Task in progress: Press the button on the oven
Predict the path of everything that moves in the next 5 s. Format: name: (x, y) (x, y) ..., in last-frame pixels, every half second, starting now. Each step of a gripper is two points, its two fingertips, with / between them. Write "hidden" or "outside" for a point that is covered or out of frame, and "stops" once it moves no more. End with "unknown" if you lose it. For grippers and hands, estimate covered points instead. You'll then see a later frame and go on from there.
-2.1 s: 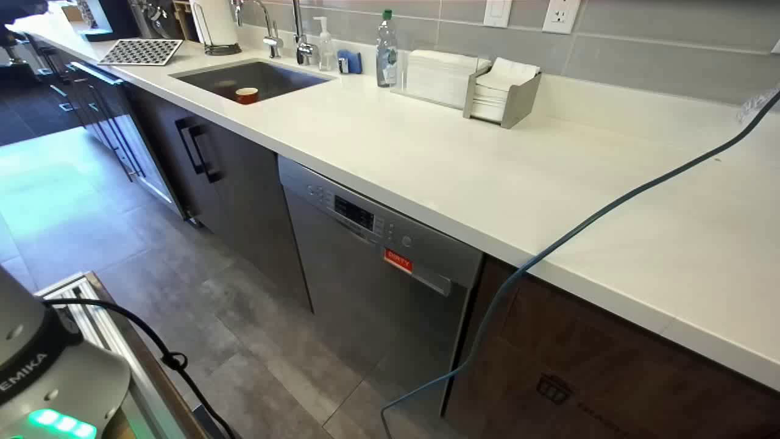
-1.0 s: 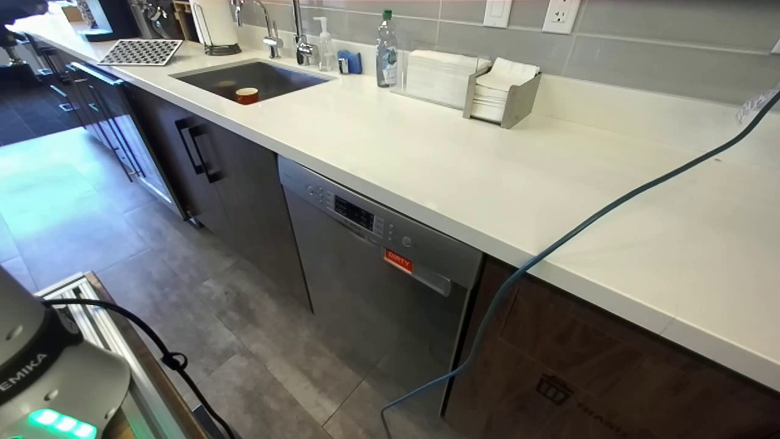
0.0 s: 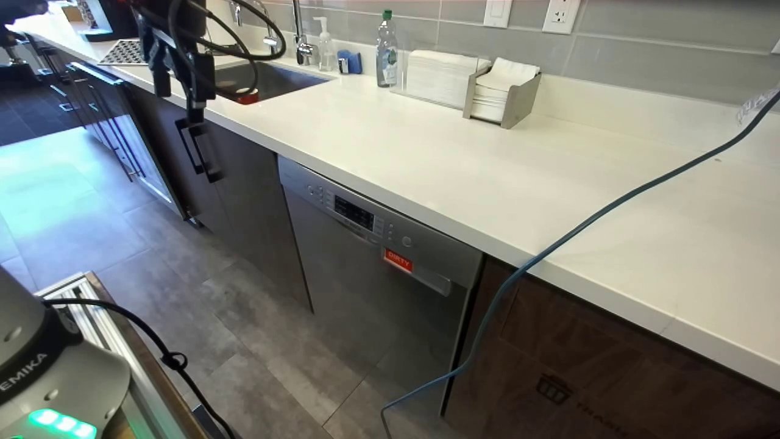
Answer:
gripper: (197, 120)/(167, 97) (242, 156)/(212, 135) (267, 173)/(239, 154) (275, 198)/(249, 178) (274, 195)/(251, 173) (270, 184)/(251, 158) (262, 184)/(243, 157) (262, 184)/(243, 157) (259, 206)/(241, 179) (277, 220)/(259, 196) (289, 214)/(268, 192)

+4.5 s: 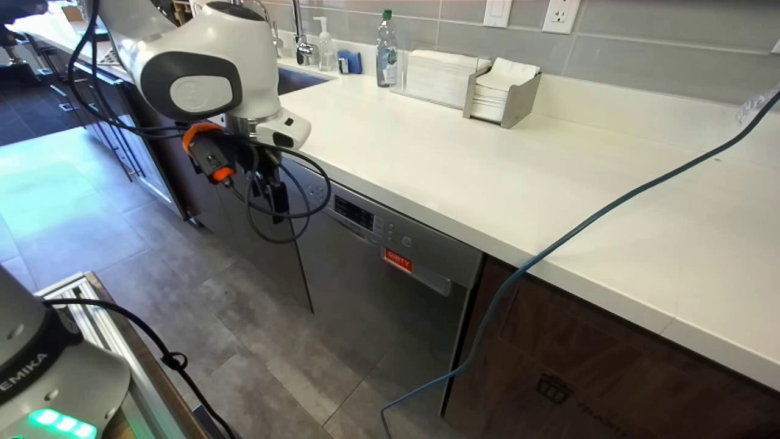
gripper: (278, 220)/(260, 196) (289, 213)/(268, 192) (294, 205)/(278, 190) (300, 201)/(295, 197) (303, 195)/(303, 195) (310, 197)/(310, 196) (312, 196)/(312, 196) stops

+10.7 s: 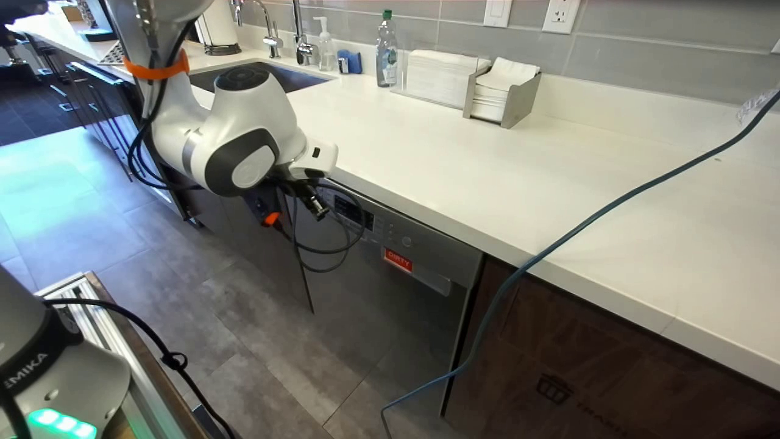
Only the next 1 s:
gripper: (320, 217)/(319, 215) (312, 233)/(301, 219) (300, 224)/(282, 203)

